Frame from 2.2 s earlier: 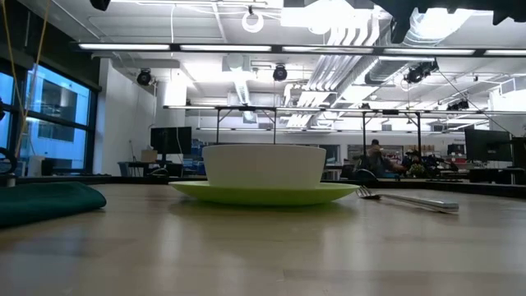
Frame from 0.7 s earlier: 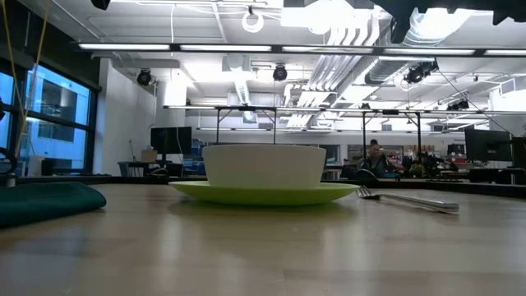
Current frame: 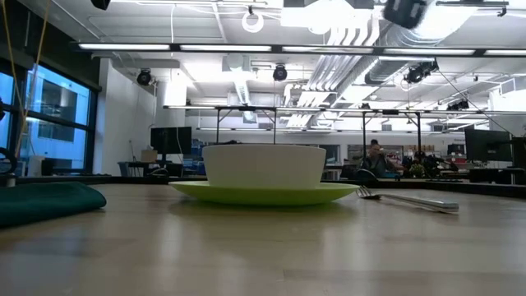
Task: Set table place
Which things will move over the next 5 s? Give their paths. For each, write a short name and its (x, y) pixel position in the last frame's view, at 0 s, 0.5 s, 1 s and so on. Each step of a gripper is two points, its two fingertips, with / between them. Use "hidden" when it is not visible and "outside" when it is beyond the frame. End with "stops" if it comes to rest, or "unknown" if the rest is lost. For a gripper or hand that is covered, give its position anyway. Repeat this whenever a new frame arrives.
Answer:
metal spoon with wooden handle: hidden hidden hidden hidden hidden hidden hidden (449, 65) (327, 41) (284, 29) (293, 46)
robot's right gripper: outside outside outside outside outside outside outside (524, 91)/(524, 91) (309, 41)/(309, 41) (276, 10)/(276, 10) (275, 9)/(275, 9)

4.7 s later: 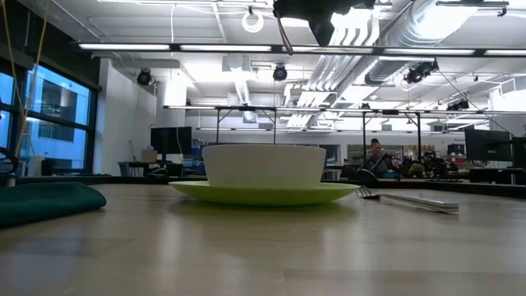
metal spoon with wooden handle: (281, 26) (301, 59) (321, 92) (340, 124) (335, 134) (330, 142) (325, 145) (316, 152) (312, 155) stops
robot's right gripper: (275, 9)/(275, 9) (275, 9)/(275, 9) (331, 62)/(331, 62) (365, 124)/(365, 124) (356, 137)/(356, 137) (349, 141)/(349, 141) (346, 143)/(346, 143) (337, 141)/(337, 146) (336, 138)/(336, 143) (334, 115)/(333, 120) (360, 80)/(360, 86)

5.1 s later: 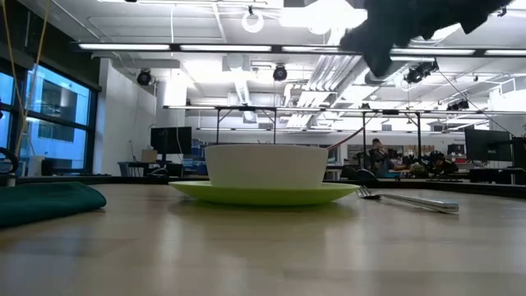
robot's left gripper: outside outside outside outside (127, 20)/(127, 20) (124, 39)/(124, 39) (131, 62)/(131, 62) (124, 69)/(124, 68) stops
robot's right gripper: (343, 51)/(342, 58) outside outside outside outside outside outside outside outside (416, 15)/(416, 15) (424, 30)/(424, 30)

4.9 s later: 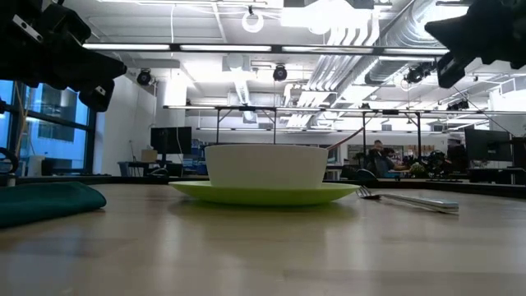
robot's left gripper: (124, 69)/(123, 68) (125, 69)/(123, 68) (124, 69)/(123, 68) (124, 69)/(123, 68) (124, 66)/(123, 65) (122, 55)/(121, 54) stops
robot's right gripper: (425, 23)/(425, 23) (423, 46)/(423, 46) (419, 67)/(419, 67) stops

